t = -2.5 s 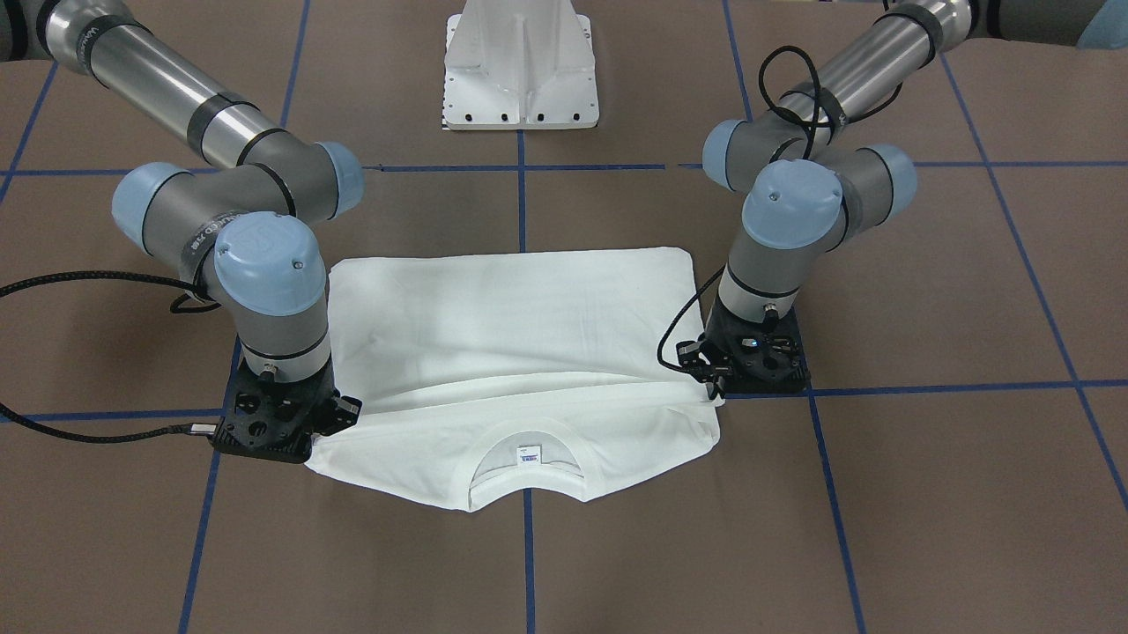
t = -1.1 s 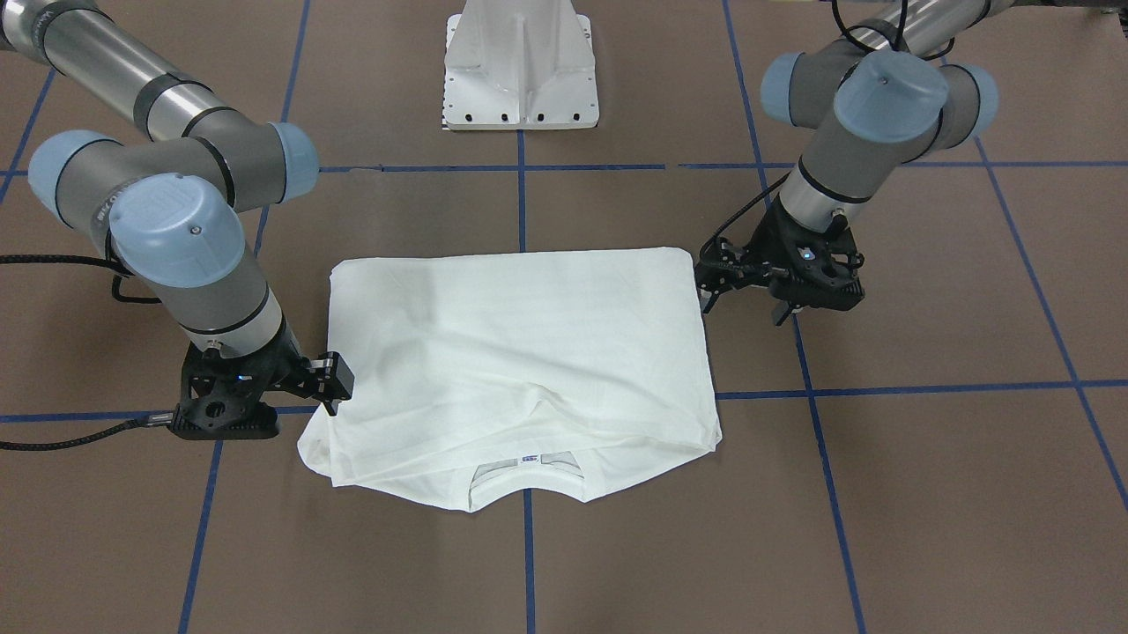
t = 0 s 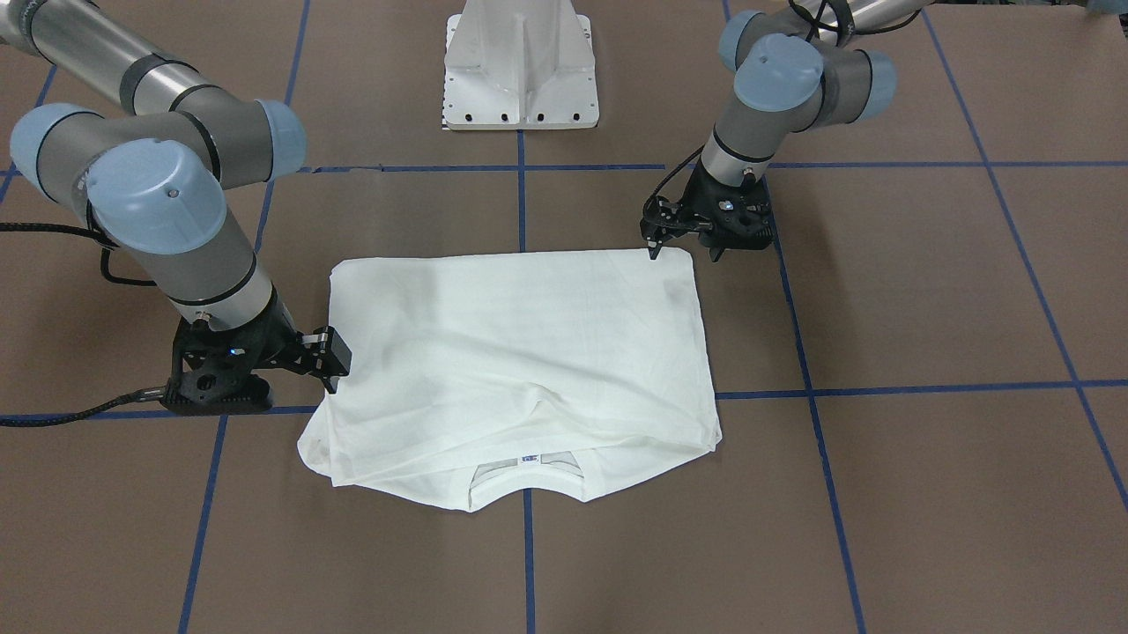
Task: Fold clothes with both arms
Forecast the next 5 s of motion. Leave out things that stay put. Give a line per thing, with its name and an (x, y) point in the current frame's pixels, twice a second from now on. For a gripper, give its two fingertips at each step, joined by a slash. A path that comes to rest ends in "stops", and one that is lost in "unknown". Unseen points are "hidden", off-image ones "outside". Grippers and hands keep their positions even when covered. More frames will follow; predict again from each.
white T-shirt: (516, 372) (516, 372) (521, 372) (572, 378) (623, 384) (670, 390) (679, 402) (687, 414) (694, 424) stops
robot's left gripper: (708, 259)/(652, 256) (699, 259)/(645, 256) (679, 264)/(649, 262) (675, 258)/(674, 258) (778, 288)/(777, 288) (875, 419)/(874, 419) (894, 494)/(887, 493) (926, 471)/(860, 457) (932, 463)/(856, 449) stops
robot's right gripper: (332, 388)/(255, 392) (333, 388)/(255, 392) (333, 388)/(255, 392) (332, 388)/(255, 391) (334, 386)/(257, 389) (343, 382)/(266, 385) (400, 371)/(326, 372) (529, 359)/(466, 342) (548, 336)/(500, 316) (531, 336)/(491, 320) (511, 329)/(507, 328)

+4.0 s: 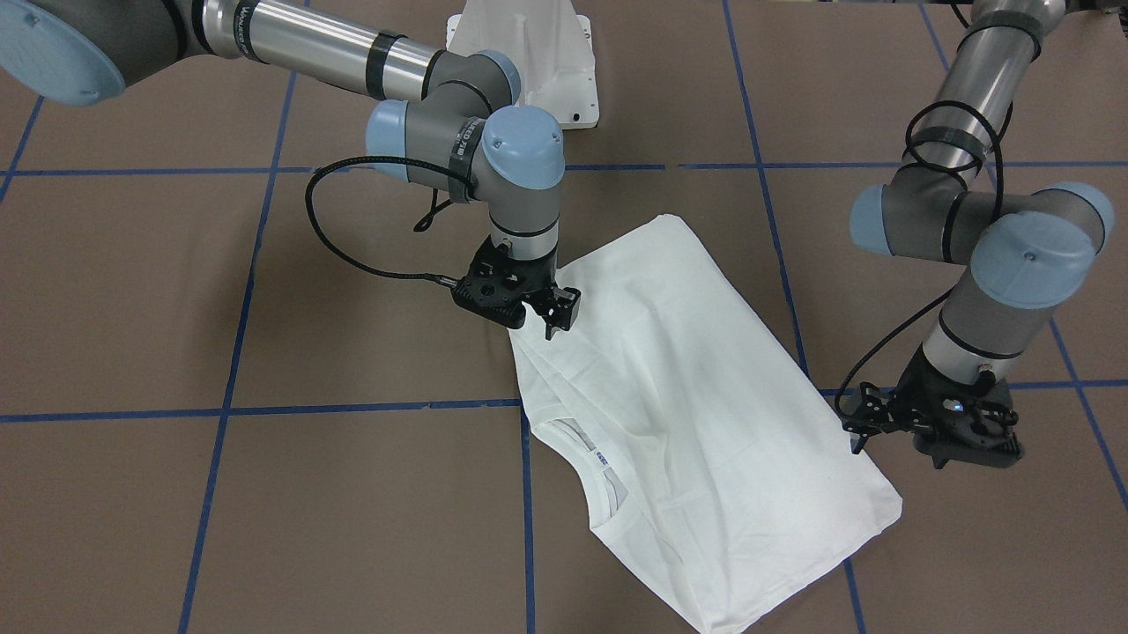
white T-shirt: (694, 424) (694, 424) (694, 424) (688, 422) (677, 417) (665, 413) (663, 412) (663, 412) (663, 412) (663, 412) (647, 409)
robot's right gripper: (549, 336)/(501, 316) (532, 337)/(491, 320) (513, 330)/(505, 327) (514, 315)/(513, 315) (500, 297)/(498, 297) (496, 282)/(482, 277) (525, 270)/(476, 251) (526, 274)/(478, 251) (520, 282)/(486, 265) (515, 285)/(499, 277) (499, 288)/(496, 287)

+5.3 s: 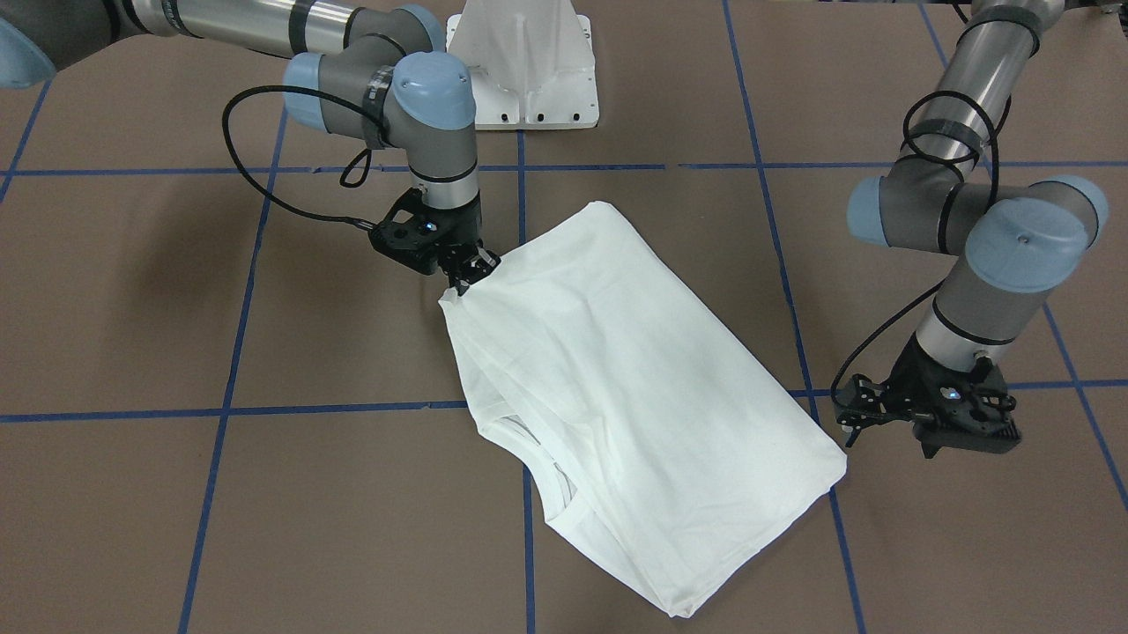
white T-shirt: (633, 407) (582, 369) (566, 350) (569, 341) stops
robot's left gripper: (922, 453)/(848, 442) (909, 437)/(837, 424) (889, 423)/(819, 409) (810, 365)/(747, 353) (725, 248)/(671, 239) (672, 183)/(626, 178) (657, 174)/(619, 172) (639, 172)/(601, 169) (627, 170)/(600, 168) (611, 169)/(611, 169) (610, 167)/(610, 167)
robot's right gripper: (463, 293)/(460, 291) (423, 233)/(420, 232) (464, 180)/(462, 179) (478, 190)/(445, 181) (485, 196)/(431, 188) (473, 195)/(422, 192) (472, 195)/(421, 192) (472, 194)/(421, 192) (470, 196)/(420, 193) (466, 200)/(417, 191) (468, 193)/(424, 172)

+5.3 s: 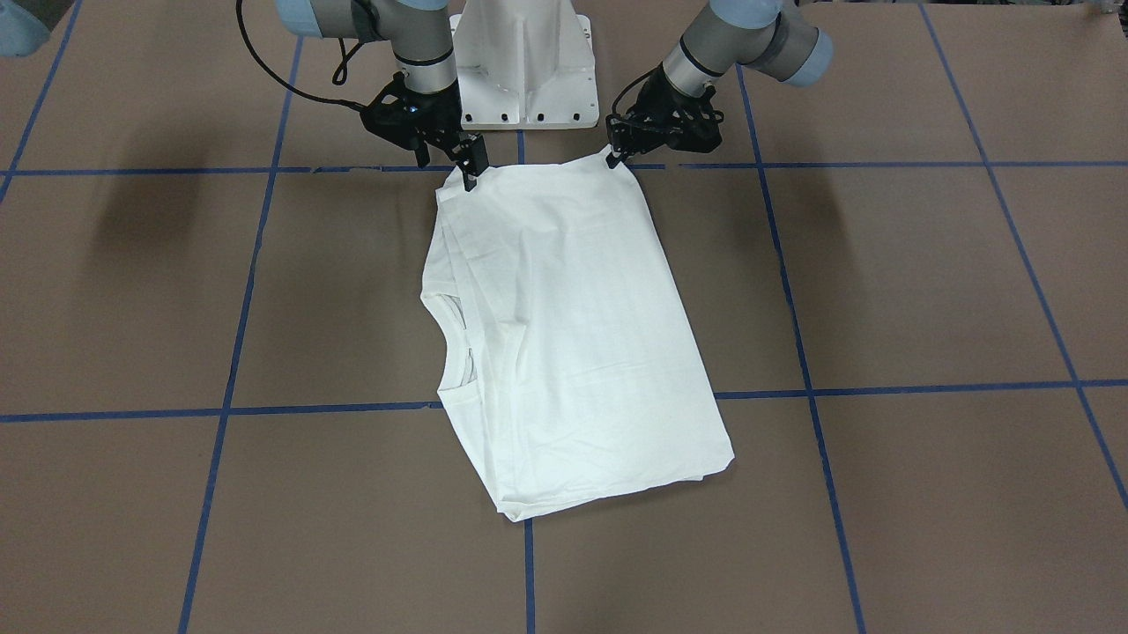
white T-shirt: (569, 338) (569, 338) (569, 338) (569, 338) (569, 338) (569, 338) (569, 338) (568, 329) (565, 308) (561, 288) (566, 280)
robot's left gripper: (610, 166)/(609, 166) (610, 166)/(609, 166) (610, 166)/(610, 166) (610, 166)/(610, 166) (610, 166)/(610, 165) (610, 165)/(610, 165) (610, 165)/(610, 165) (610, 165)/(609, 165) (608, 156)/(607, 156) (608, 110)/(607, 109) (617, 75)/(617, 75)
robot's right gripper: (470, 190)/(427, 169) (470, 187)/(431, 169) (466, 187)/(435, 172) (467, 186)/(441, 174) (469, 186)/(444, 174) (469, 187)/(445, 176) (467, 190)/(445, 179) (458, 186)/(456, 185) (455, 180)/(454, 180) (439, 128)/(439, 128) (444, 112)/(444, 112)

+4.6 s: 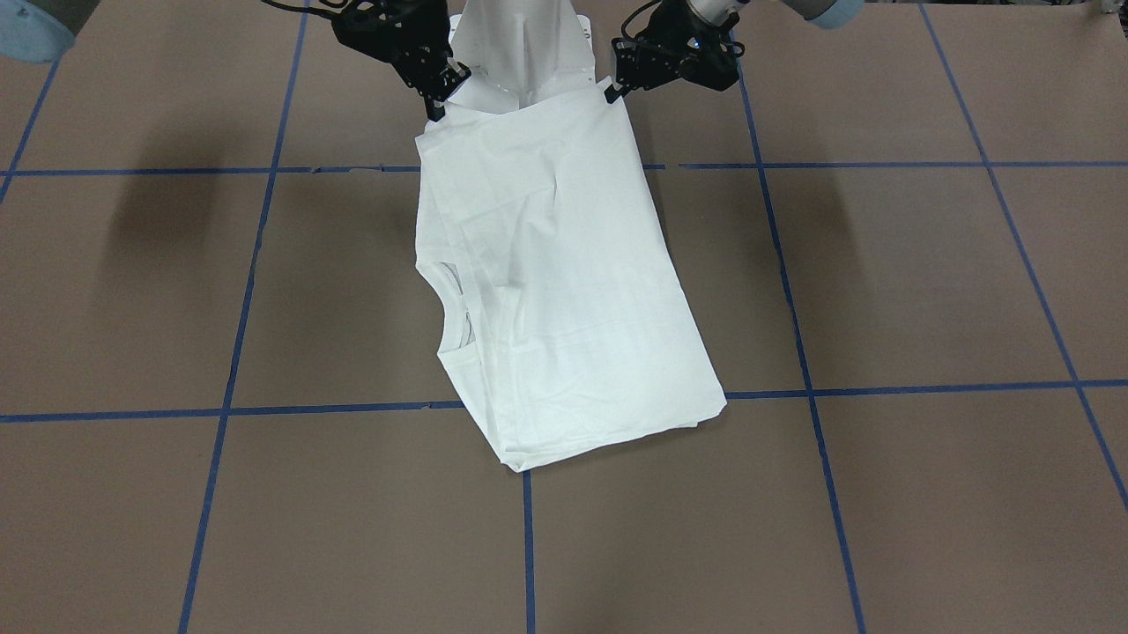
white T-shirt: (561, 282) (568, 280) (580, 291) (599, 327) (609, 347) stops
robot's left gripper: (609, 85)/(609, 85) (623, 94)/(622, 93) (659, 219)/(659, 219) (711, 350)/(710, 350) (739, 396)/(715, 395) (798, 374)/(731, 361) (833, 373)/(765, 355) (835, 373)/(767, 355) (834, 371)/(766, 354) (834, 363)/(765, 344) (948, 339)/(869, 318)
robot's right gripper: (439, 108)/(438, 108) (449, 133)/(448, 133) (480, 230)/(479, 230) (508, 333)/(507, 332) (508, 378)/(504, 376) (546, 377)/(502, 361) (587, 364)/(526, 344) (567, 396)/(506, 377) (510, 471)/(443, 447) (478, 486)/(400, 468) (265, 468)/(166, 475)

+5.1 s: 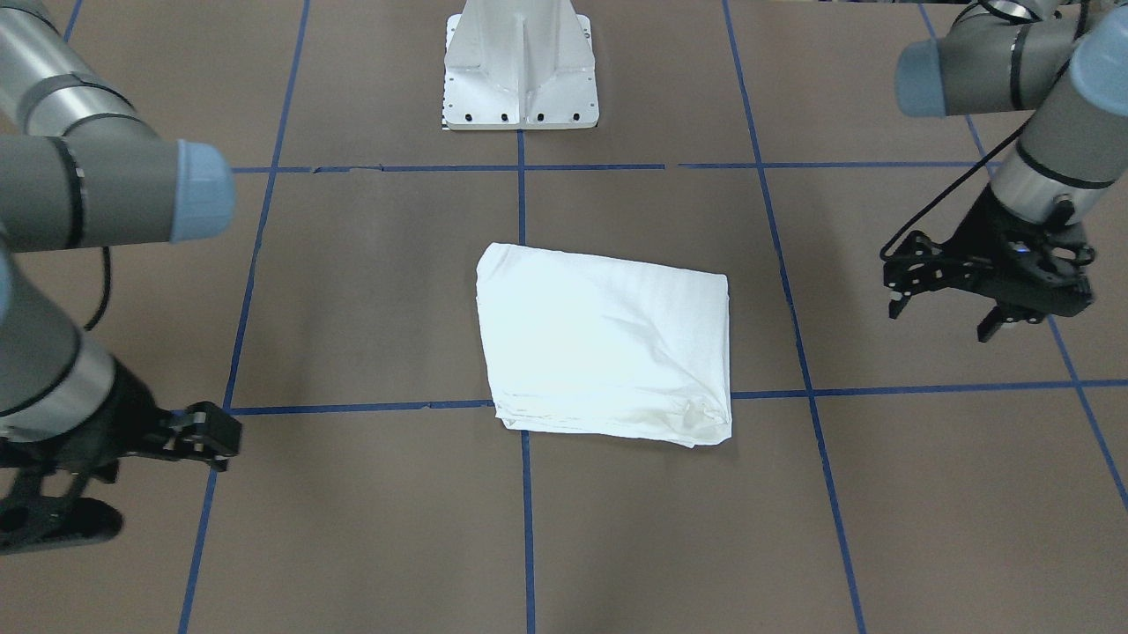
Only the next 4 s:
robot's left gripper: (974, 337)/(893, 315) outside/(1123, 251) outside outside stops
robot's right gripper: (227, 463)/(125, 474) outside outside outside stops

